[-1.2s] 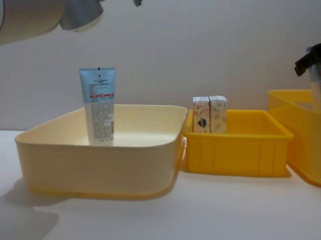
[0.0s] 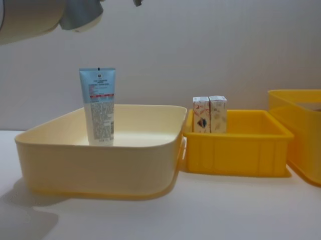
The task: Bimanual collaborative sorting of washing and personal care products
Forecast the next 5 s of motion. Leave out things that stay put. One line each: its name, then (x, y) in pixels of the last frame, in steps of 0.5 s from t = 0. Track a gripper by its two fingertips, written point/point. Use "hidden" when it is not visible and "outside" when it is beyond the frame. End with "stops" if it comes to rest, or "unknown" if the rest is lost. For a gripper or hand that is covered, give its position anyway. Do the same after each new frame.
blue and white cleanser tube: hidden hidden hidden (319, 61) (316, 57) (315, 55) hidden hidden hidden hidden (314, 105)
right gripper: outside outside outside (312, 35)/(317, 26) (309, 32)/(313, 22) (307, 30)/(311, 21) outside outside outside outside outside

